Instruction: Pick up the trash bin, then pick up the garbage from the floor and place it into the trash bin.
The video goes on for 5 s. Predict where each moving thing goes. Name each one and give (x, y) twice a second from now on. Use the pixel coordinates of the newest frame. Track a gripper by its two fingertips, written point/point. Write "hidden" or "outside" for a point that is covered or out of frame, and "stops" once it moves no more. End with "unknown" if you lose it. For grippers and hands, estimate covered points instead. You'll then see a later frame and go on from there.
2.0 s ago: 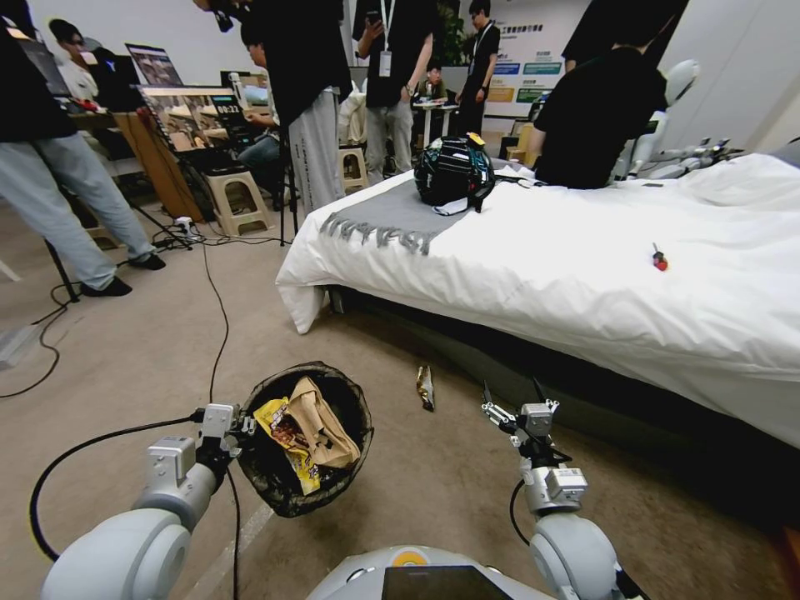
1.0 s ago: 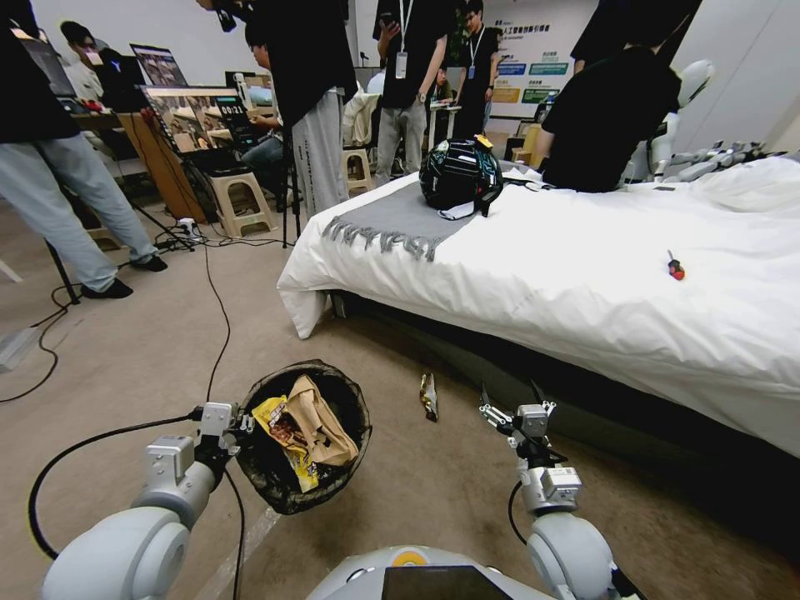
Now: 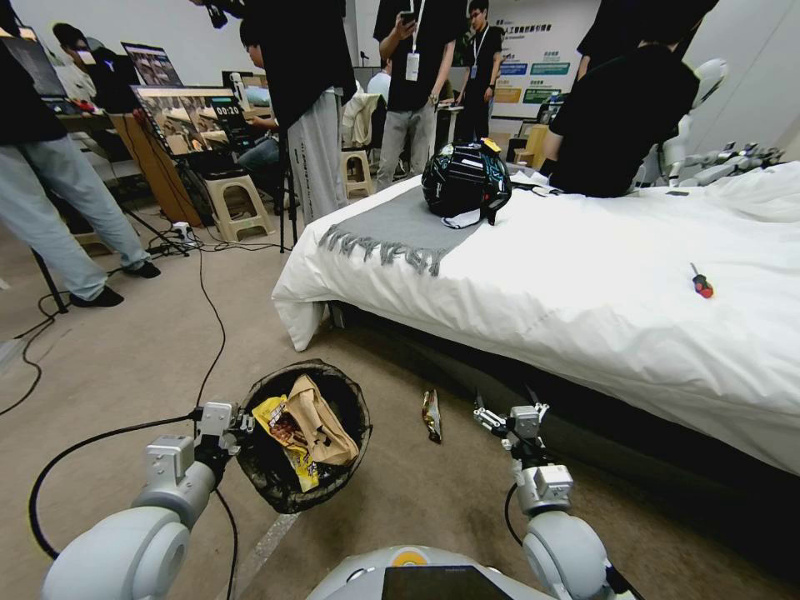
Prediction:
robot's right gripper: (514, 387)/(470, 391) (469, 393)/(433, 399) (455, 389)/(424, 393) (448, 404)/(420, 404) (446, 414)/(418, 412) (443, 412)/(416, 410) (445, 408)/(419, 406) (447, 408)/(420, 406) (448, 410)/(421, 409) stops

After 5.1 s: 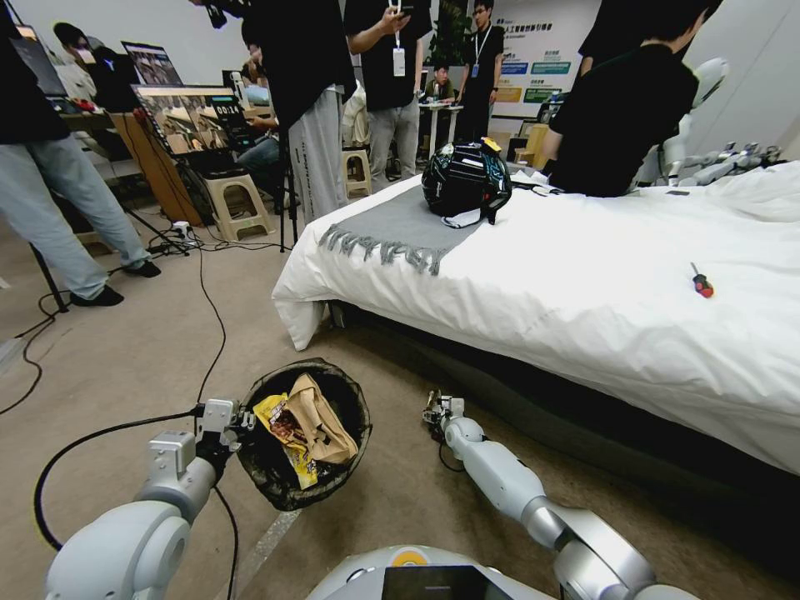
gold foil snack wrapper: (434, 415) (435, 414) (437, 413) (442, 392) (450, 353) (414, 321) (366, 318) (338, 336) (324, 357) (309, 378) (304, 396)
robot's right gripper: (448, 414)/(423, 413) (443, 415)/(429, 414) (433, 417)/(433, 417) (436, 395)/(436, 395) (444, 336)/(444, 336) (396, 321)/(396, 321) (346, 336)/(346, 336) (310, 359)/(310, 359) (293, 392)/(293, 392) (294, 407)/(294, 407) (295, 410)/(287, 416)

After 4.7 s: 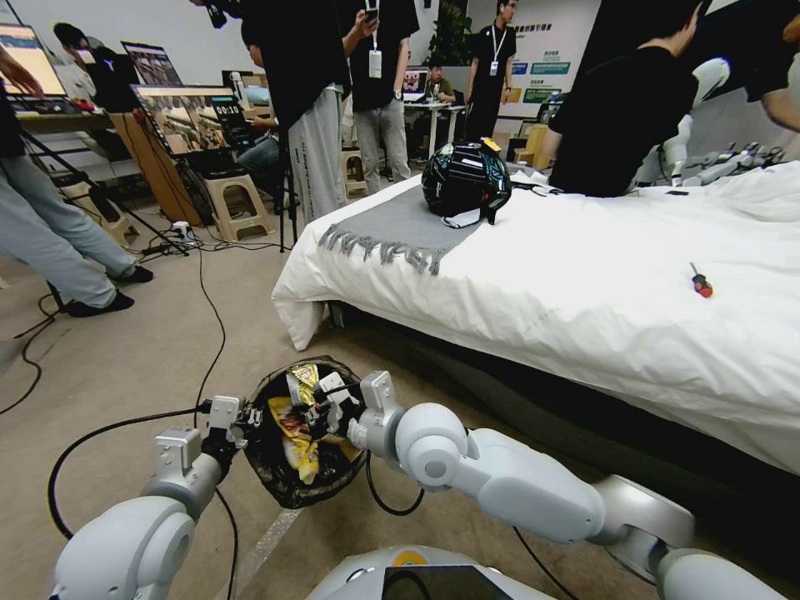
gold foil snack wrapper: (304, 386) (304, 403) (304, 420) (302, 423) (302, 425) (300, 425) stops
robot's right gripper: (294, 409)/(294, 409) (299, 408)/(282, 419) (308, 399)/(267, 427) (310, 376)/(262, 406) (374, 306)/(331, 328) (439, 293)/(395, 309) (526, 333)/(477, 343) (552, 378)/(498, 380) (561, 388)/(505, 390) stops

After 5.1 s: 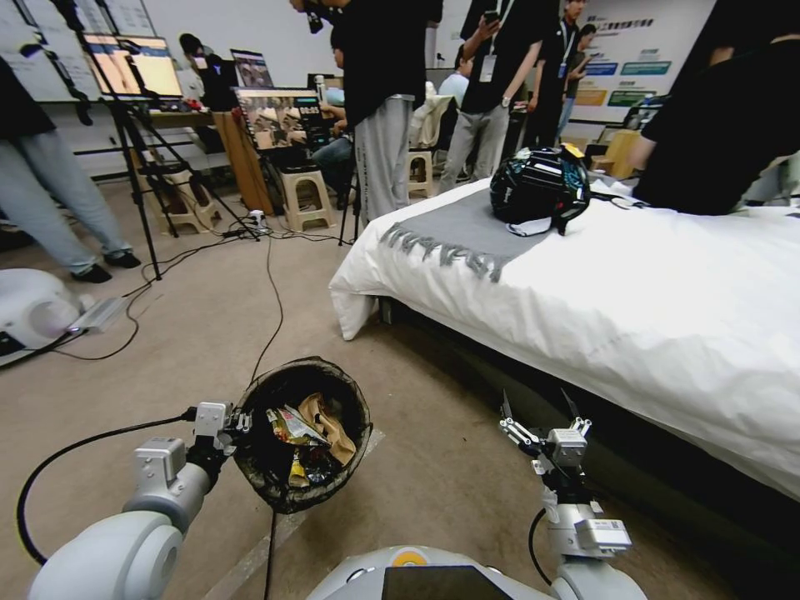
gold foil snack wrapper: (295, 426) (295, 426) (295, 426) (296, 426) (296, 426) (296, 426) (296, 426) (298, 426) (296, 424) (291, 439) (294, 445)
robot's left gripper: (255, 401)/(255, 401) (255, 401)/(256, 401) (255, 401)/(256, 401) (256, 401)/(256, 401) (256, 402)/(257, 402) (256, 402)/(257, 402) (256, 402)/(257, 402) (258, 402)/(258, 402) (267, 403)/(267, 403) (270, 410)/(271, 410) (271, 420)/(271, 420)
robot's right gripper: (558, 391)/(502, 392) (555, 393)/(500, 394) (553, 394)/(499, 396) (551, 395)/(497, 396) (548, 395)/(495, 397) (547, 395)/(494, 397) (546, 396)/(493, 398) (545, 396)/(493, 398) (543, 398)/(490, 400) (532, 400)/(482, 403) (527, 401)/(478, 405)

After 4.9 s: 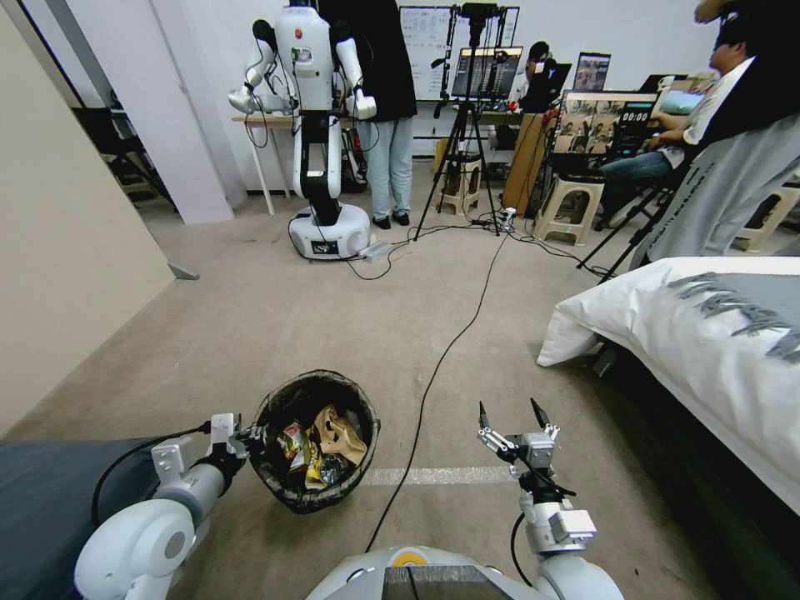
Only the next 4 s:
trash bin with black liner: (315, 441) (313, 443) (312, 445) (307, 449) (299, 452) (291, 453) stops
gold foil snack wrapper: (294, 445) (293, 447) (292, 450) (289, 456) (284, 460) stops
robot's left gripper: (271, 419)/(272, 419) (272, 426)/(272, 425) (270, 429)/(271, 429) (261, 432)/(280, 427) (248, 433)/(287, 424) (242, 429)/(283, 420) (187, 389)/(243, 385) (182, 399)/(244, 396) (180, 412)/(243, 407)

